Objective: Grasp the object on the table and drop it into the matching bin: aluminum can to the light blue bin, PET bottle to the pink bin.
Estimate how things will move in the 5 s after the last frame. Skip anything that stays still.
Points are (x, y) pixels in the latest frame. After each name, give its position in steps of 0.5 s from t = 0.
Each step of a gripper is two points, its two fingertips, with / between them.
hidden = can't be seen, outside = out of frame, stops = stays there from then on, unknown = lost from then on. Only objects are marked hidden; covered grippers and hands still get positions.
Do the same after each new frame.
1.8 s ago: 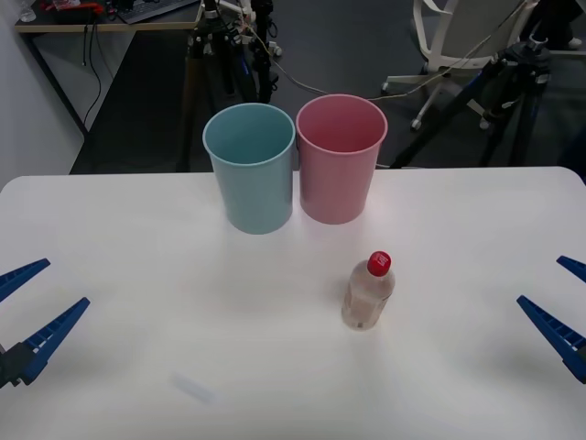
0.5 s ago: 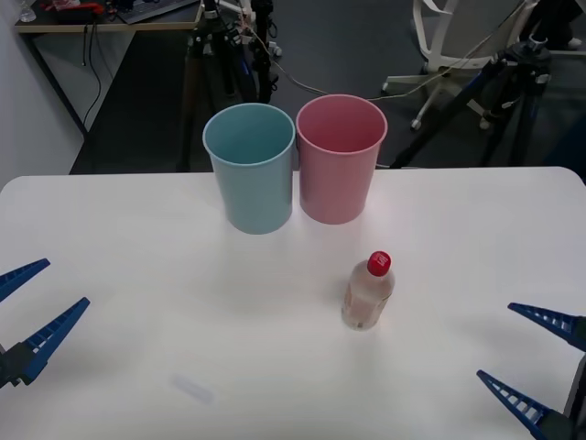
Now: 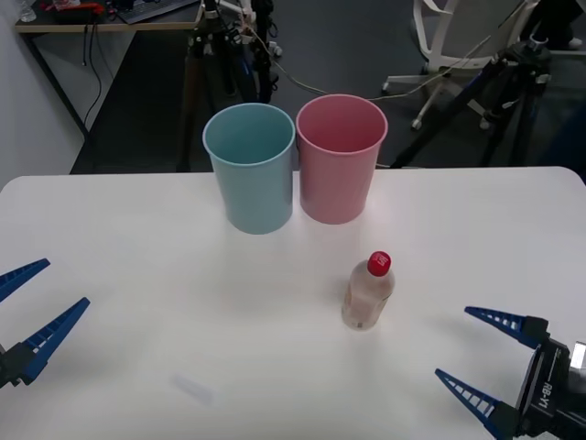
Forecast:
PET bottle with red cap: (368, 292) (368, 292) (368, 292) (368, 292) (368, 292) (369, 291) (370, 289) (379, 287) (415, 274) (452, 230) (438, 170)
robot's right gripper: (442, 371)/(468, 314) (410, 359)/(434, 303) (376, 344)/(398, 292) (359, 329)/(385, 281) (345, 312)/(373, 268) (336, 303)/(366, 261) (348, 287)/(358, 273) (361, 286)/(368, 277) (398, 272)/(407, 263) (433, 229)/(443, 220) (436, 150)/(448, 142)

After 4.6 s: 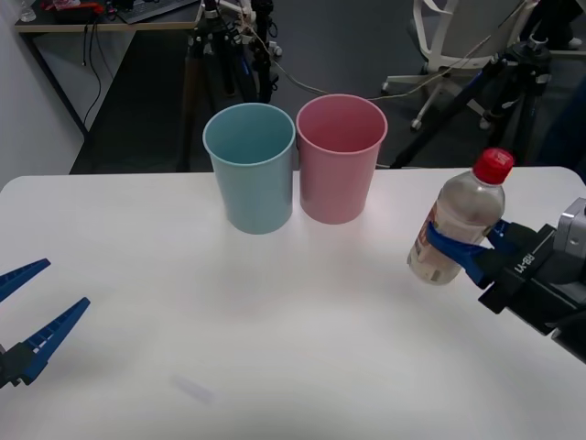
PET bottle with red cap: (459, 220) (433, 157) (407, 94) (381, 36) (362, 46) (350, 56) (343, 78) (334, 151) (333, 167) stops
robot's right gripper: (436, 217)/(447, 209) (431, 132)/(443, 125) (397, 48)/(408, 44) (363, 32)/(374, 29) (345, 45)/(356, 41) (333, 56)/(344, 51) (321, 64)/(351, 51) (312, 67)/(358, 47) (315, 61)/(362, 40) (345, 64)/(395, 39) (397, 109)/(450, 82)

